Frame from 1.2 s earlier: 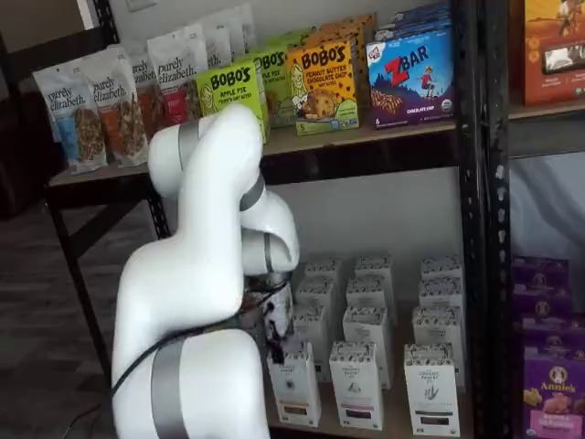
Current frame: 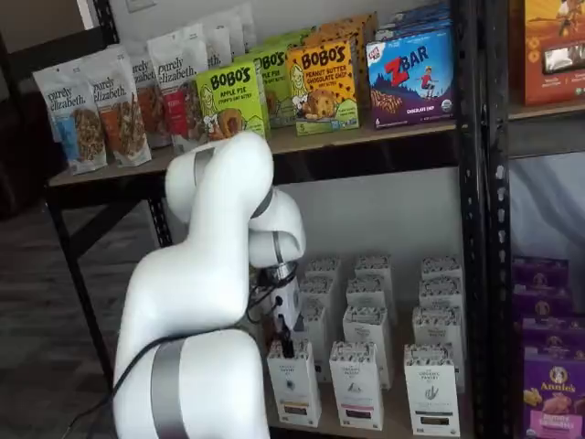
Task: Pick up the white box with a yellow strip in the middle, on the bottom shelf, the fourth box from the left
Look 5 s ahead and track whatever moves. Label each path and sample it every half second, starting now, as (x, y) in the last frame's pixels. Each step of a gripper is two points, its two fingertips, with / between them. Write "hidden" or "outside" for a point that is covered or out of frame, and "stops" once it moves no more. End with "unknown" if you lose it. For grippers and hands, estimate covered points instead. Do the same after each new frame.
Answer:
white box with yellow strip: (294, 384) (294, 384) (294, 384) (294, 384) (294, 384) (294, 384) (295, 384) (295, 384) (296, 383) (292, 391) (284, 400)
white gripper with black fingers: (289, 357)/(294, 339) (289, 363)/(294, 346) (290, 369)/(295, 352) (290, 375)/(296, 357) (291, 377)/(296, 361) (291, 378)/(295, 364) (292, 378)/(296, 365) (293, 377)/(297, 364) (294, 376)/(298, 364) (290, 381)/(293, 370) (280, 391)/(284, 379)

